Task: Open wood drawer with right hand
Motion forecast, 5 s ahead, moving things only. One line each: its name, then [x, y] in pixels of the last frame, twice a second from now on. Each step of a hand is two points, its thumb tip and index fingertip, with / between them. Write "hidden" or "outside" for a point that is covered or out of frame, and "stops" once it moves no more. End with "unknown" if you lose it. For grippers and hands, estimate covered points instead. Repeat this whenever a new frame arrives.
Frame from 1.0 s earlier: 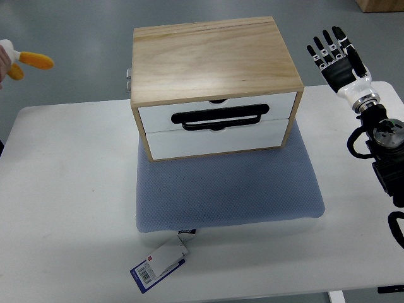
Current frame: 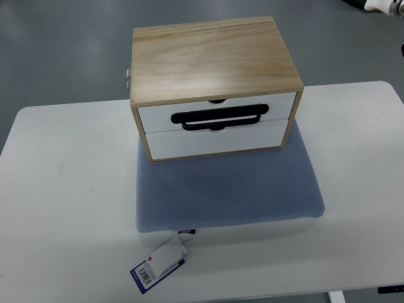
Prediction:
white-front wooden drawer with black handle: [218, 111] [218, 111] [218, 111] [218, 111] [218, 111] [218, 111] [218, 116] [221, 125] [222, 131] [224, 135] [224, 136]
right robot hand: outside [252, 60]/[247, 25] [245, 81]/[238, 45] [233, 115]/[223, 79] [222, 148]/[209, 112] [234, 152]/[220, 124] [241, 164]/[225, 134] [249, 175]/[230, 148] [254, 187]/[240, 159] [255, 193]/[242, 161] [245, 126]/[238, 96]

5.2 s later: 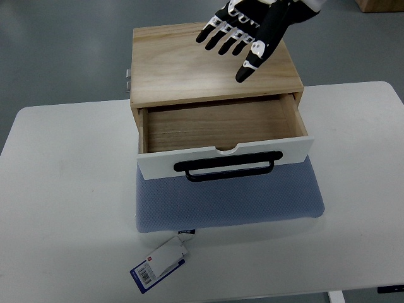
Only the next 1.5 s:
right robot hand: [239, 81]/[235, 54] outside outside [360, 29]/[348, 8]

